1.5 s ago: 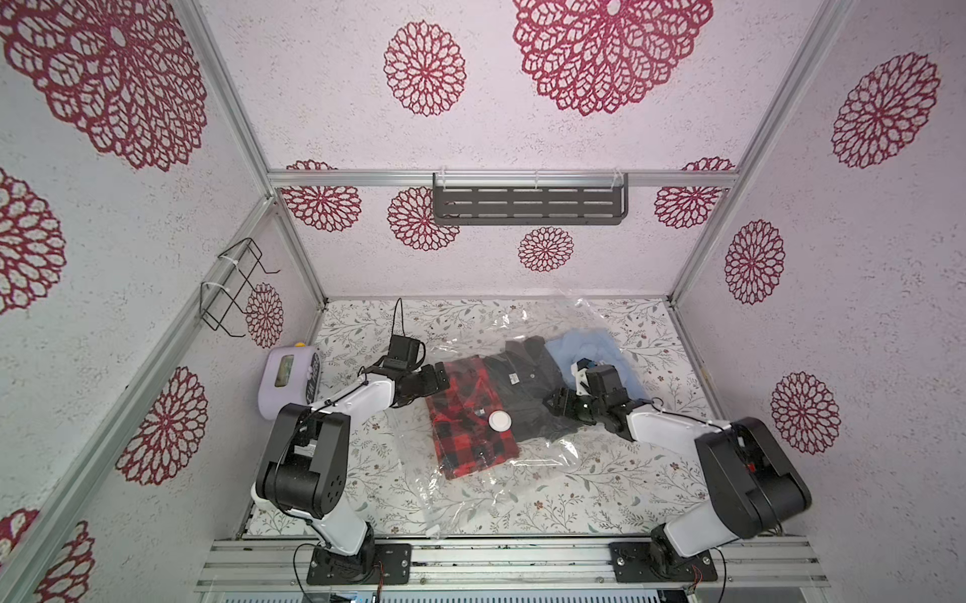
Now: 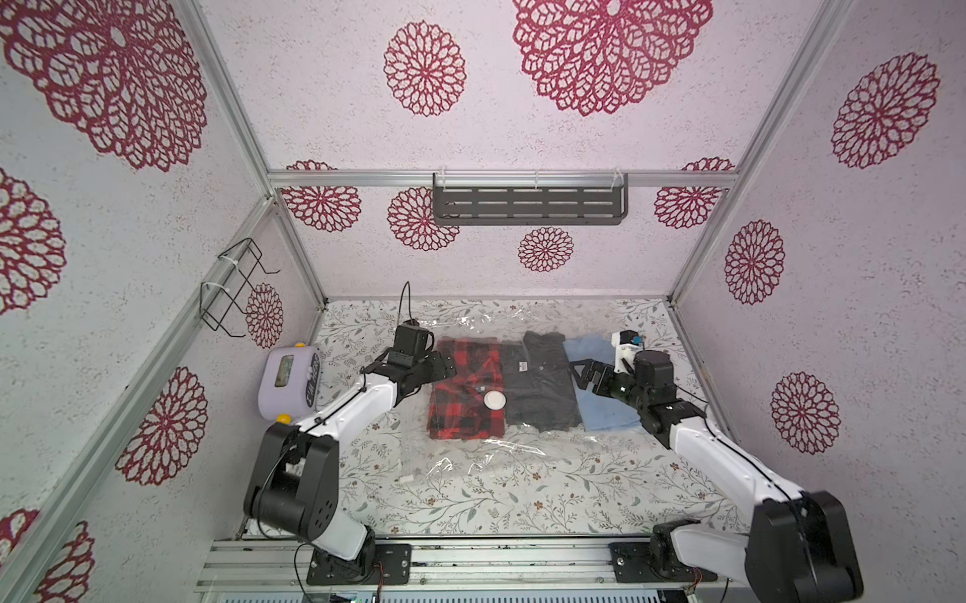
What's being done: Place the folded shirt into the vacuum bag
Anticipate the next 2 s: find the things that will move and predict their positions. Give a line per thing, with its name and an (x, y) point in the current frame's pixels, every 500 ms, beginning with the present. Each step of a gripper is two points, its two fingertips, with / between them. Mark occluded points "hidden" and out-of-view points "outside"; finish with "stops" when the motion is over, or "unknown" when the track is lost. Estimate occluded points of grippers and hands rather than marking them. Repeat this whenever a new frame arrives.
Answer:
robot's left gripper: (420, 370)/(453, 361) (375, 362)/(416, 356) (332, 380)/(370, 368) (331, 385)/(366, 372) (333, 389)/(369, 378)
robot's right gripper: (571, 365)/(599, 371) (626, 370)/(668, 375) (618, 399)/(659, 403) (620, 385)/(660, 389) (614, 381)/(654, 382)

